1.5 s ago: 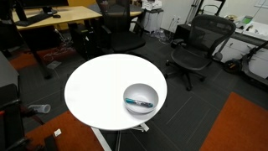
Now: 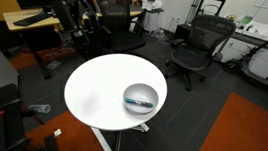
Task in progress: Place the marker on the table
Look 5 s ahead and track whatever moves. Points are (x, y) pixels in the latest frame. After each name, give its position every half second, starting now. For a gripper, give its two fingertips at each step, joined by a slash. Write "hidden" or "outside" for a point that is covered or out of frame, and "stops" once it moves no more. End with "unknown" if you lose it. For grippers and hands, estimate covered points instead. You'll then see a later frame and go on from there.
gripper: (88, 42)/(98, 30) (106, 62)/(114, 47) (115, 74)/(122, 59) (116, 76)/(123, 62) (121, 85)/(128, 69) (128, 91)/(134, 76) (131, 96)/(136, 81) (134, 100)/(138, 85) (138, 103)/(141, 88) (143, 107)/(146, 93) (144, 109)/(146, 94)

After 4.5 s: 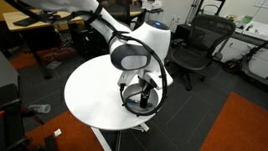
teal marker: (139, 103) (139, 103) (139, 103) (139, 100) (139, 97) (135, 89) (123, 80) (112, 73) (102, 69) (97, 70) (98, 73)
gripper: (143, 108)/(146, 93) (144, 109)/(146, 94) (143, 108)/(144, 99) (144, 105)/(144, 102) (144, 101)/(144, 98) (139, 93)/(139, 90) (129, 83)/(129, 81) (118, 75)/(118, 73) (109, 69)/(108, 68) (103, 70)/(102, 68) (103, 73)/(102, 72)

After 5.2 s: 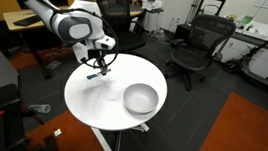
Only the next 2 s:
teal marker: (98, 74) (103, 76) (106, 83) stops
gripper: (105, 75)/(104, 73) (109, 76)/(108, 74) (111, 78)/(108, 72) (112, 76)/(107, 68) (106, 72)/(101, 63)

